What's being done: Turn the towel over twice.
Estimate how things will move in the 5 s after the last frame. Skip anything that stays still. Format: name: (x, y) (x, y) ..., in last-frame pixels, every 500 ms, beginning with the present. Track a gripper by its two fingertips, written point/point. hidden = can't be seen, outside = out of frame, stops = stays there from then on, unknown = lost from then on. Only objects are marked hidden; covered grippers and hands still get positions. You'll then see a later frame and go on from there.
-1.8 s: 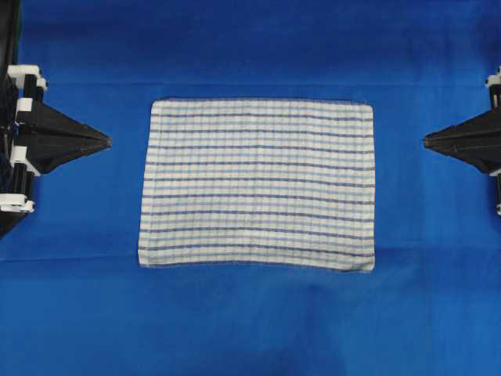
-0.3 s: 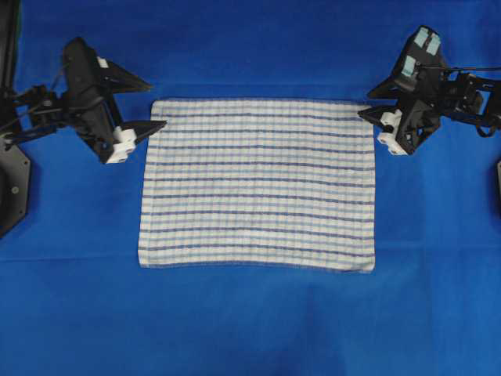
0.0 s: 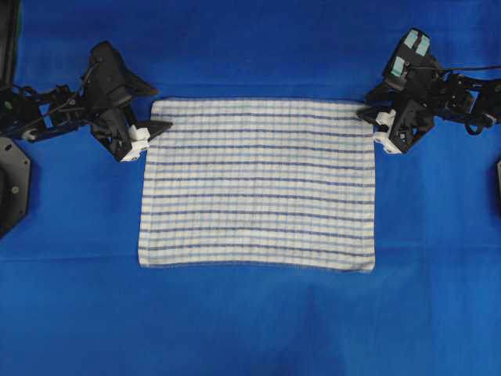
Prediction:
blue-striped white towel: (258, 183) (258, 181) (264, 159) (260, 80) (257, 16) (257, 39) (255, 114) (254, 146) (252, 153) (254, 160) (254, 163)
robot's left gripper: (159, 87)/(175, 125) (157, 105)/(159, 109) (167, 77)/(169, 81) outside outside outside (144, 119)/(145, 125) (142, 204)/(141, 209) (142, 214)/(141, 220) (151, 194)/(143, 235) (150, 170)/(140, 224)
robot's right gripper: (356, 123)/(373, 91) (359, 114)/(366, 101) (361, 72)/(369, 59) outside outside (376, 29)/(385, 9) (383, 153)/(388, 136) (370, 223)/(374, 207) (367, 228)/(370, 212) (361, 243)/(370, 200) (350, 206)/(358, 158)

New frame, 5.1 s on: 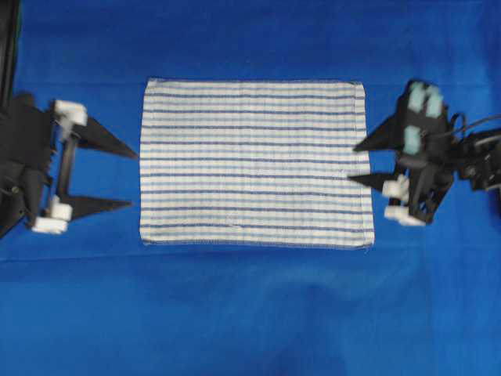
blue-striped white towel: (254, 163) (254, 163) (254, 163) (254, 163) (254, 163) (254, 163) (258, 148) (266, 93) (269, 49) (260, 59) (259, 133)
robot's left gripper: (139, 151)/(132, 206) (105, 114)/(101, 174) (109, 98)/(110, 155) (139, 69)/(153, 117) (160, 69)/(176, 109) (161, 87)/(166, 99) (163, 76)/(165, 80) (174, 19)/(176, 23) outside (159, 43)/(161, 48) (160, 164)/(160, 169)
robot's right gripper: (350, 187)/(358, 138) (369, 138)/(377, 85) (365, 125)/(376, 75) (355, 98)/(374, 60) (349, 101)/(368, 68) (351, 100)/(360, 84) (357, 90)/(365, 77) (373, 12)/outside outside (376, 70)/(388, 49) (365, 182)/(374, 164)

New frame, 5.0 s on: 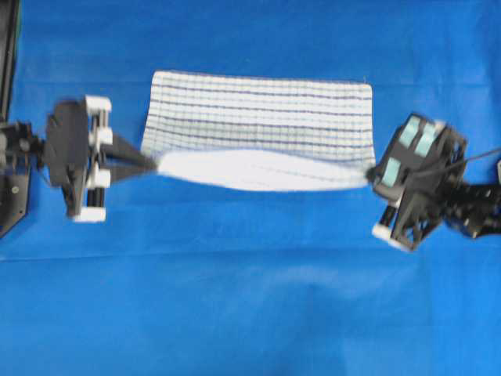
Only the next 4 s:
blue-striped white towel: (259, 136) (256, 155) (256, 165) (256, 169) stops
robot's left gripper: (160, 168)/(160, 173) (156, 223)/(155, 228) (159, 218)/(156, 232) (163, 200)/(152, 247) (148, 135)/(144, 188) (109, 99)/(109, 155) (87, 79)/(91, 134) (58, 93)/(61, 146) (61, 103)/(63, 154)
robot's right gripper: (365, 186)/(374, 168) (360, 234)/(367, 217) (358, 238)/(366, 219) (353, 233)/(371, 190) (352, 166)/(369, 114) (383, 137)/(396, 80) (402, 85)/(424, 33) (455, 100)/(473, 54) (451, 131)/(461, 94)

